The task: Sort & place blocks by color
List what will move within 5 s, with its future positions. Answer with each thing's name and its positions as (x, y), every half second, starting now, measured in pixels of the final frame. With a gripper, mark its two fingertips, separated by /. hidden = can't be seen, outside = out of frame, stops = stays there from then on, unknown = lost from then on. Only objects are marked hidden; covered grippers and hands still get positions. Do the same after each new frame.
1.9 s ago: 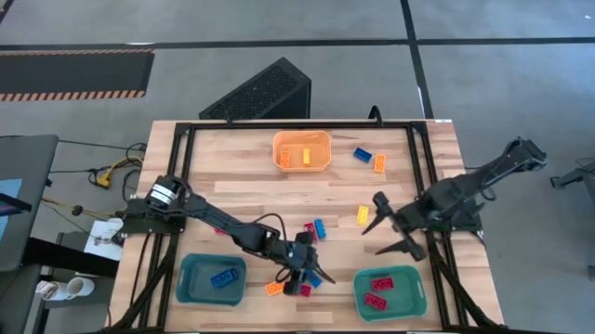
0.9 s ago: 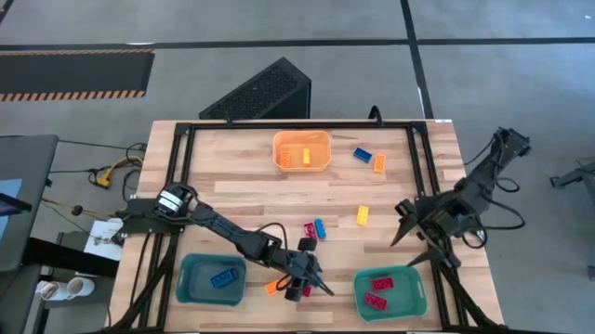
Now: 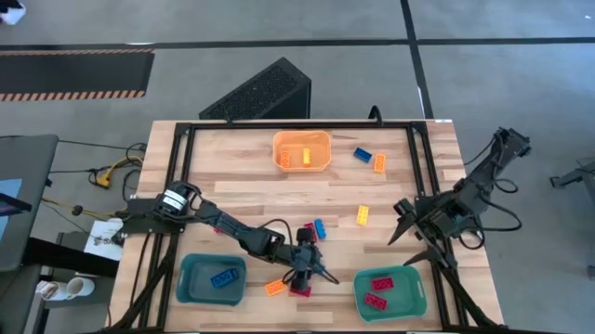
blue block: hidden (314, 273) (316, 270) (313, 268) (294, 260) (257, 267) (220, 273) (209, 270) (203, 272) stops
robot's left gripper: (320, 255)/(319, 268) (321, 260)/(319, 274) (316, 256)/(314, 273) (315, 259)/(314, 270) (291, 251)/(290, 259) (235, 273)/(235, 280) (211, 274)/(212, 280) (213, 261)/(217, 278) (236, 233)/(239, 248) (252, 237)/(253, 246) (266, 223)/(266, 232)
robot's right gripper: (405, 266)/(389, 244) (403, 266)/(387, 244) (399, 265)/(384, 244) (385, 259)/(372, 237) (384, 258)/(372, 236) (386, 260)/(373, 238) (387, 260)/(373, 238) (386, 260)/(373, 238) (372, 254)/(362, 232) (371, 253)/(361, 231) (359, 241)/(352, 220)

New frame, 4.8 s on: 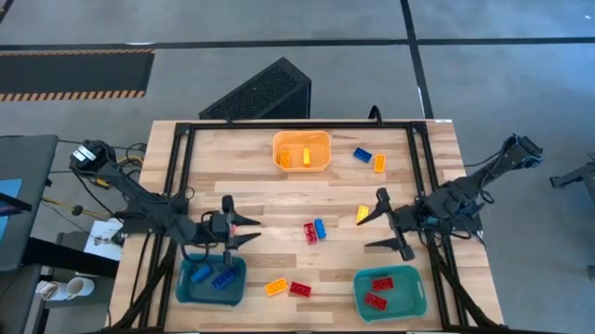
robot's left gripper: (261, 224)/(262, 233) (273, 213)/(272, 220) (274, 209)/(273, 216) (274, 204)/(274, 211) (256, 200)/(258, 211) (238, 199)/(242, 213) (229, 200)/(234, 211) (218, 200)/(223, 211) (216, 204)/(221, 217) (217, 211)/(223, 227) (221, 209)/(226, 226)
robot's right gripper: (365, 245)/(357, 224) (345, 232)/(342, 212) (338, 215)/(337, 197) (340, 218)/(338, 200) (340, 219)/(338, 201) (341, 219)/(339, 201) (343, 225)/(339, 207) stops

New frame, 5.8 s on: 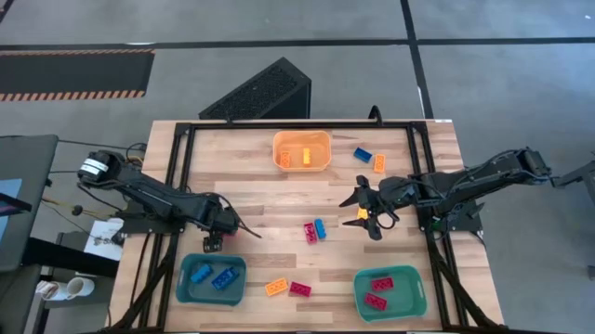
red block: (226, 229) (249, 221) (271, 213) (281, 210) (289, 207) (291, 205) (296, 205) (307, 206) (319, 208) (348, 243) (371, 270)
robot's left gripper: (216, 220)/(217, 237) (231, 213)/(231, 217) (274, 212)/(274, 217) (290, 207)/(290, 212) (297, 207)/(297, 211) (298, 204)/(298, 209) (304, 205)/(304, 209) (307, 206)/(307, 211) (306, 201)/(306, 215) (306, 194)/(307, 207) (304, 213)/(304, 224)
robot's right gripper: (342, 224)/(339, 206) (340, 217)/(339, 200) (340, 217)/(339, 200) (327, 203)/(329, 186) (306, 208)/(306, 190) (301, 212)/(299, 195) (299, 213)/(298, 195) (299, 212)/(298, 200) (311, 211)/(311, 206) (347, 251)/(346, 245) (372, 279)/(372, 274)

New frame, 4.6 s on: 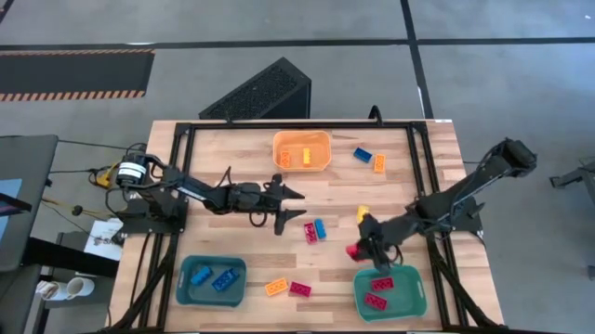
red block: (354, 251) (376, 275) (371, 280) (366, 286) stops
yellow block: (363, 215) (363, 215) hidden hidden hidden hidden hidden (363, 215) (358, 204) (329, 162) (313, 164)
robot's left gripper: (305, 198)/(306, 211) (304, 213)/(305, 223) (306, 219)/(305, 229) (306, 224)/(305, 234) (293, 223)/(292, 234) (282, 219)/(281, 230) stops
robot's right gripper: (352, 259)/(351, 253) (374, 282)/(374, 277) (370, 291)/(372, 281) (351, 249)/(354, 241) (357, 214)/(364, 206) (367, 204)/(382, 194) (353, 208)/(368, 202) (357, 212)/(370, 208) (347, 199)/(351, 197) (331, 139)/(335, 138) (306, 135)/(311, 133)

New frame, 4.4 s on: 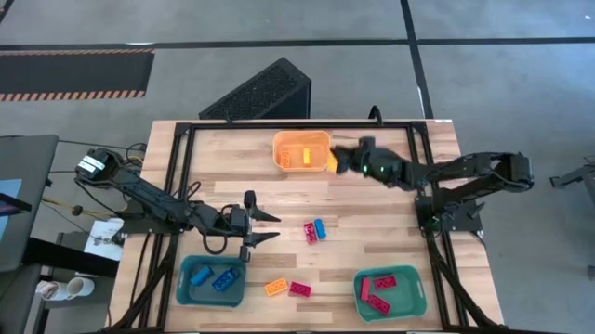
yellow block: (333, 161) (316, 163) (299, 165) stops
robot's left gripper: (281, 221)/(280, 232) (281, 221)/(280, 232) (281, 221)/(280, 232) (281, 221)/(280, 233) (281, 219)/(281, 231) (281, 219)/(281, 230) (281, 217)/(281, 228) (280, 217)/(281, 228) (279, 209)/(281, 219) (280, 189)/(284, 198) (283, 189)/(286, 199)
robot's right gripper: (330, 148)/(334, 147) (311, 135)/(315, 133) (298, 144)/(305, 137) (294, 217)/(293, 202) (296, 231)/(297, 217) (296, 226)/(296, 214) (297, 227)/(298, 218) (301, 218)/(303, 210) (312, 203)/(314, 197) (313, 200)/(314, 194) (314, 209)/(315, 204)

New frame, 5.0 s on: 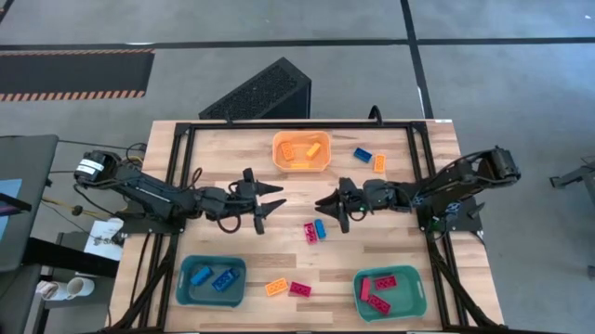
robot's left gripper: (283, 189)/(286, 199) (283, 205)/(284, 215) (281, 214)/(282, 225) stops
robot's right gripper: (314, 209)/(315, 204) (316, 220)/(316, 214) (318, 230)/(318, 224) (317, 224)/(318, 217) (319, 216)/(320, 209) (322, 208)/(325, 203) (329, 197)/(333, 192) (347, 168)/(351, 163) (362, 154)/(375, 144) (356, 145)/(369, 134) (357, 158)/(368, 146)

